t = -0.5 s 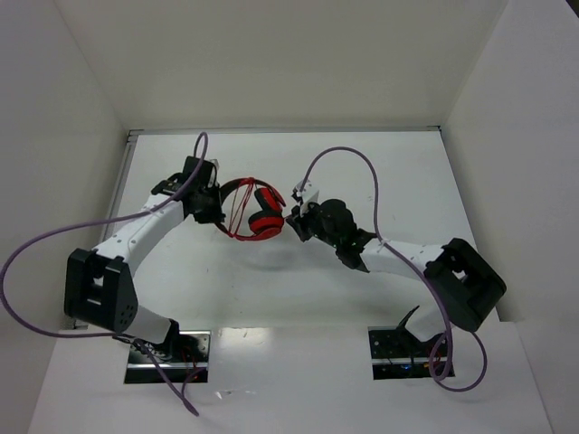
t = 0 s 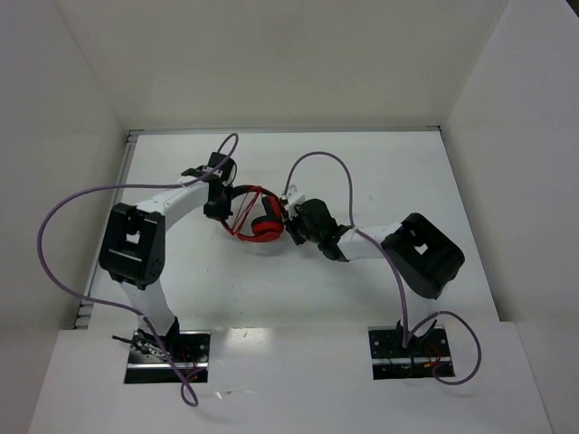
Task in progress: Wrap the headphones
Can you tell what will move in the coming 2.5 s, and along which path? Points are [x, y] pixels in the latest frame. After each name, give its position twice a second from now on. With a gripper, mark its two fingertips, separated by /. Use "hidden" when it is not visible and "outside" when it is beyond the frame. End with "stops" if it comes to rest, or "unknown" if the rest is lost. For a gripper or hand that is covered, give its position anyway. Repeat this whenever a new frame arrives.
robot's left gripper: [221, 220]/[223, 220] [222, 215]/[225, 215] [224, 214]/[226, 215] [211, 209]/[234, 214] [204, 193]/[234, 197] [200, 228]/[230, 232]
robot's right gripper: [288, 227]/[288, 227] [290, 229]/[290, 228] [291, 229]/[291, 228] [299, 210]/[324, 199] [329, 196]/[359, 195] [332, 231]/[360, 228]

